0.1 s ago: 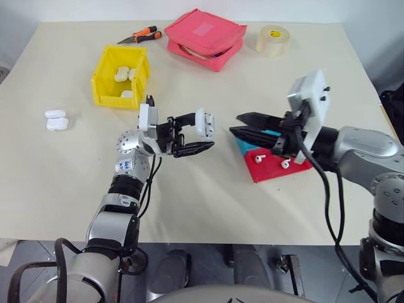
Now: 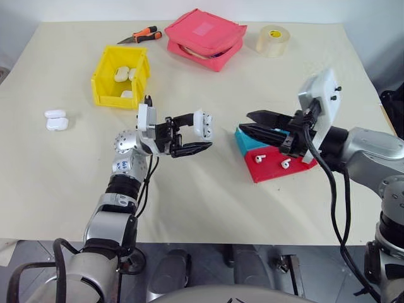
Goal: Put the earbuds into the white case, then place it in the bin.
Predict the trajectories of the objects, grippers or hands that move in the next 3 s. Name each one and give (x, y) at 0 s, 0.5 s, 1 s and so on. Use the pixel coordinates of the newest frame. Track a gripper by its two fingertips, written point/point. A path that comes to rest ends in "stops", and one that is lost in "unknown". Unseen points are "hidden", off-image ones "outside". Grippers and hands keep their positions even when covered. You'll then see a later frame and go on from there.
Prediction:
white earbud case: (203, 126) (206, 131) (209, 137) (206, 131) (174, 113) (143, 94) (122, 75)
left gripper: (206, 117)/(212, 144) (208, 121)/(213, 148) (211, 126)/(213, 152) (206, 119)/(210, 146) (170, 101)/(181, 120) (135, 83)/(153, 94) (110, 61)/(138, 71)
right gripper: (247, 115)/(239, 126) (239, 120)/(233, 128) (231, 125)/(227, 130) (239, 129)/(237, 132) (249, 120)/(245, 133) (260, 112)/(252, 135) (270, 105)/(259, 136)

